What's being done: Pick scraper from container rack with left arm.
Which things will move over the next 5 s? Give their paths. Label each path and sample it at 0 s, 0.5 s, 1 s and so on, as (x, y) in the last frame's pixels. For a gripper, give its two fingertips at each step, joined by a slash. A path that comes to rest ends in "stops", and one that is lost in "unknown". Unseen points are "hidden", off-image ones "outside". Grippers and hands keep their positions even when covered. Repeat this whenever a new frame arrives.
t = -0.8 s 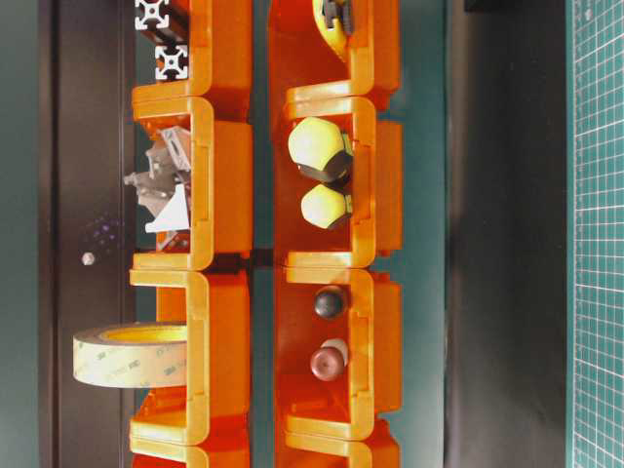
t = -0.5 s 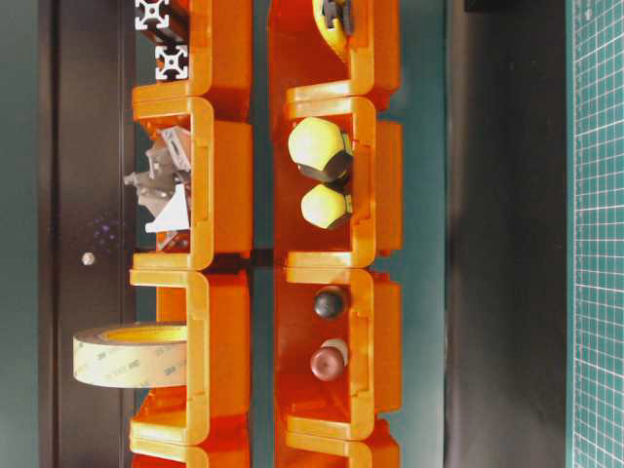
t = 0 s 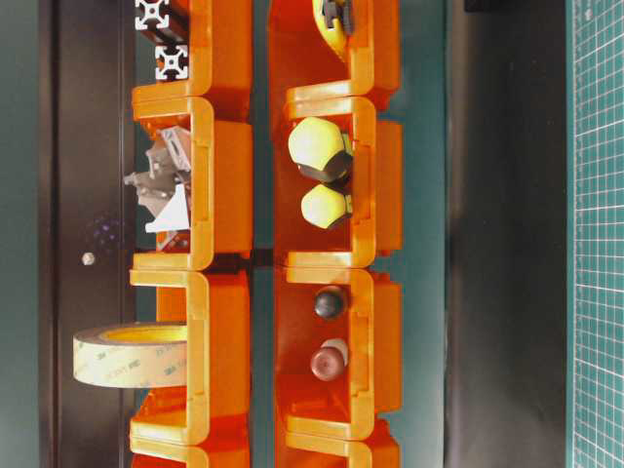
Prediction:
wooden-handled scraper: hidden hidden hidden hidden hidden hidden hidden hidden hidden (224, 429) (250, 304)

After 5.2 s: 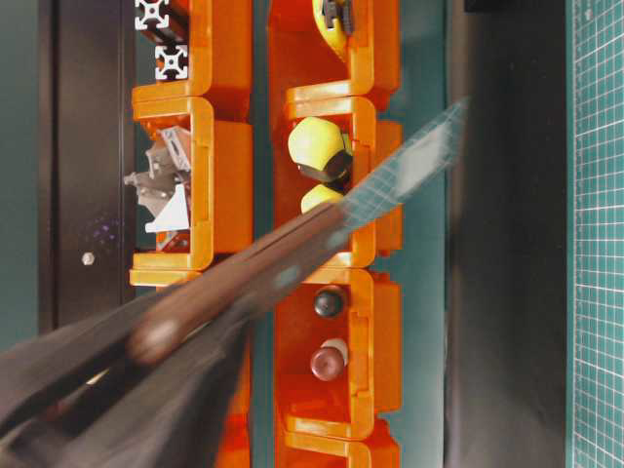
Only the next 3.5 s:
wooden-handled scraper: (296, 240) (449, 236) (465, 231) (492, 219) (513, 236) hidden hidden hidden
black robot gripper: (215, 275)/(252, 306) (401, 242)/(430, 269) (404, 240)/(438, 266) (399, 238)/(463, 267) (414, 264)/(514, 287) outside outside outside

